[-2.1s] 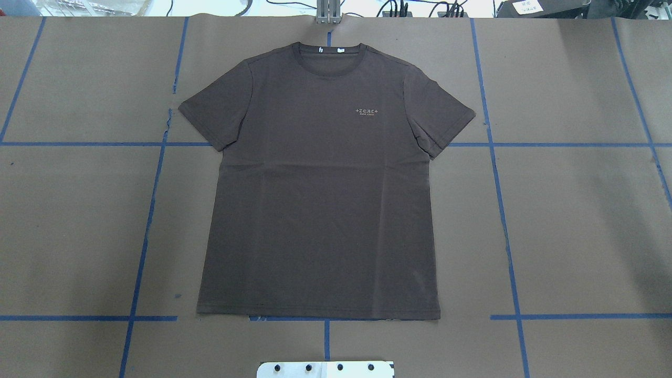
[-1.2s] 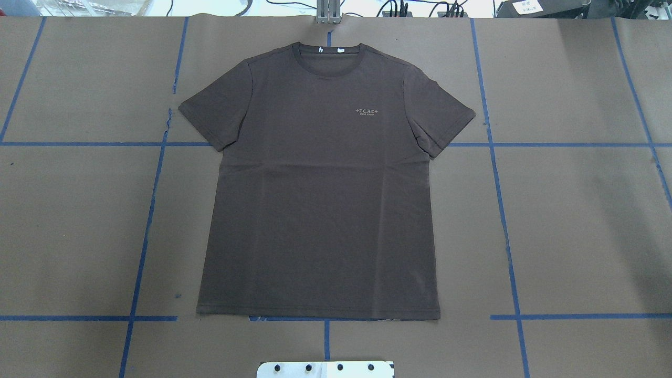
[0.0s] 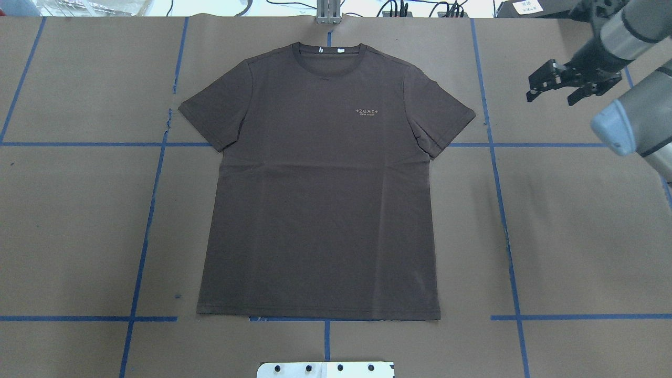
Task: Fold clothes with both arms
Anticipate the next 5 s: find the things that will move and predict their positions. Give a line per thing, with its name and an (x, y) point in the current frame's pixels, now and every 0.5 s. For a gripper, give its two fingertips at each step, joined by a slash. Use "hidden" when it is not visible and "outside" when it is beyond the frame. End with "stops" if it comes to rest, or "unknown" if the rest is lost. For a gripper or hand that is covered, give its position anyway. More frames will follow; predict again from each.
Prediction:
robot's left gripper: outside outside outside outside outside outside outside outside outside (63, 102)/(100, 102) (151, 113)/(184, 109)
robot's right gripper: (525, 99)/(563, 102) (457, 97)/(489, 104) (454, 110)/(482, 117) (461, 114)/(479, 118) (467, 115)/(474, 117) (459, 110)/(459, 110) (397, 108)/(398, 108) (378, 103)/(378, 104) (374, 95)/(389, 100) (383, 94)/(417, 107) (416, 110)/(450, 123)

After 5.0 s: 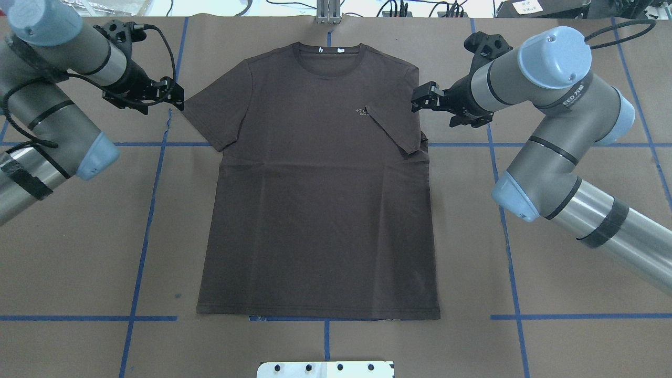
robot's left gripper: (148, 112)/(181, 108) (170, 114)/(197, 111) (177, 112)/(201, 110) (178, 112)/(199, 109) (186, 111)/(195, 110) (215, 99)/(216, 99) (256, 102)/(257, 102) (261, 93)/(262, 93) (263, 85)/(268, 84) (255, 96)/(277, 86) (230, 126)/(254, 116)
robot's right gripper: (414, 109)/(449, 123) (425, 115)/(460, 128) (425, 115)/(460, 128) (425, 116)/(459, 129) (425, 115)/(459, 129) (425, 116)/(460, 129) (432, 121)/(466, 134) (434, 125)/(469, 138) (434, 126)/(468, 139) (428, 132)/(462, 145) (432, 164)/(466, 179)

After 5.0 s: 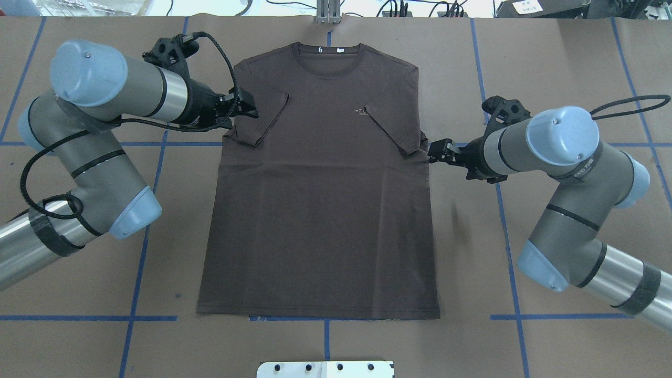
robot's left gripper: (232, 125)/(256, 114) (207, 143)/(231, 132) (190, 154)/(215, 143) (187, 157)/(212, 147) (181, 161)/(207, 151) (180, 162)/(205, 151) (174, 164)/(201, 153) (175, 193)/(205, 182) (181, 284)/(213, 270) (184, 315)/(214, 301) (191, 314)/(219, 302)
robot's right gripper: (432, 161)/(466, 176) (447, 219)/(482, 234) (436, 262)/(470, 279) (414, 300)/(448, 321) (420, 308)/(451, 327) (427, 312)/(450, 325) (437, 318)/(441, 321) (436, 316)/(436, 316) (434, 315)/(434, 315) (434, 313)/(434, 313) (435, 308)/(436, 308)

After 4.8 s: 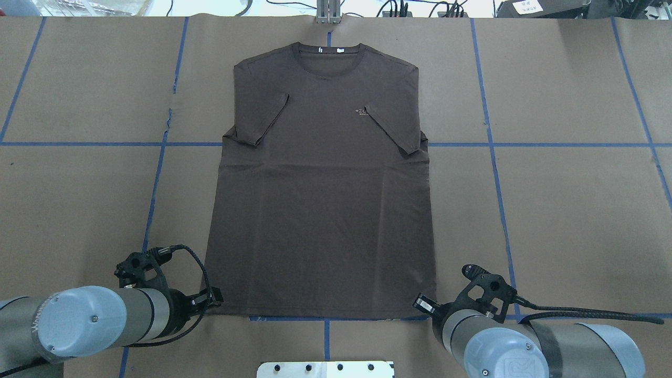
dark brown t-shirt: (322, 185) (322, 185) (322, 185) (322, 185) (322, 185) (322, 185) (324, 187) (326, 200) (325, 211) (323, 170) (319, 152)
robot's left gripper: (191, 315)/(219, 301) (192, 314)/(219, 303) (193, 314)/(216, 304) (199, 313)/(211, 307) (196, 313)/(212, 306) (203, 312)/(209, 309) (210, 311)/(210, 311) (212, 338)/(213, 338) (220, 305)/(221, 305) (221, 180)/(221, 180) (208, 118)/(208, 118)
robot's right gripper: (435, 310)/(435, 310) (436, 308)/(436, 308) (435, 308)/(436, 308) (435, 307)/(435, 307) (435, 306)/(435, 307) (435, 306)/(435, 306) (435, 305)/(436, 305) (448, 332)/(449, 332) (439, 284)/(439, 284) (417, 169)/(417, 170) (417, 100)/(417, 100)

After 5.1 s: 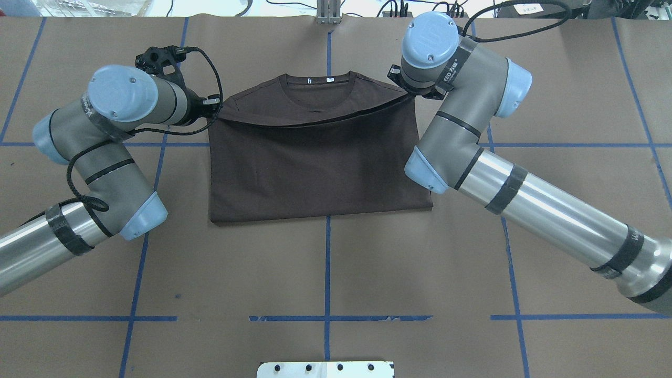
dark brown t-shirt: (318, 149) (318, 144) (317, 142) (317, 142) (317, 142) (317, 142) (317, 142) (335, 170) (361, 214) (385, 268) (387, 275)
robot's left gripper: (208, 114)/(209, 113) (210, 103)/(211, 102) (203, 103)/(216, 99) (198, 110)/(212, 105) (197, 114)/(212, 109) (196, 114)/(211, 109) (193, 115)/(208, 109) (193, 114)/(209, 108) (213, 128)/(228, 120) (225, 145)/(241, 136) (238, 215)/(255, 205)
robot's right gripper: (415, 94)/(416, 94) (417, 84)/(417, 84) (410, 81)/(418, 84) (417, 118)/(437, 127) (416, 168)/(439, 180) (417, 184)/(439, 195) (421, 190)/(431, 195) (426, 201)/(427, 201) (451, 299)/(451, 299) outside outside

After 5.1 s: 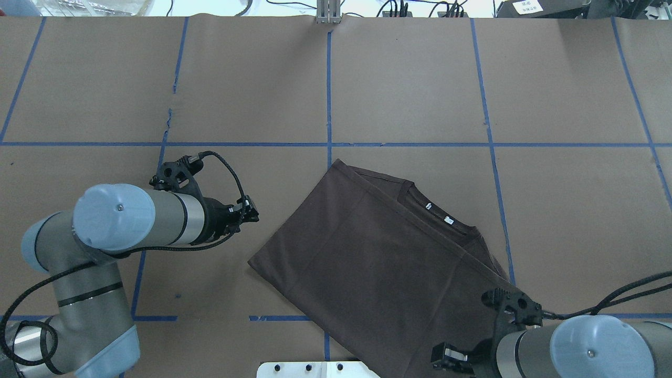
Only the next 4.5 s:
dark brown t-shirt: (386, 275) (386, 275) (386, 275) (386, 275) (384, 272) (366, 255) (339, 227) (320, 194) (313, 183) (313, 183)
robot's left gripper: (239, 227)/(256, 217) (240, 253)/(258, 244) (244, 265)/(261, 257) (251, 265)/(260, 261) (254, 260)/(255, 259) (244, 220)/(244, 220) (235, 138)/(235, 137) (246, 90)/(246, 90) (244, 75)/(251, 72) (224, 85)/(238, 80)
robot's right gripper: (438, 364)/(470, 376) (441, 311)/(484, 331) (443, 307)/(486, 327) (444, 307)/(486, 327) (443, 306)/(485, 327) (440, 291)/(482, 312) (439, 261)/(478, 283) (416, 243)/(452, 264) (389, 235)/(424, 255) (362, 237)/(395, 259)

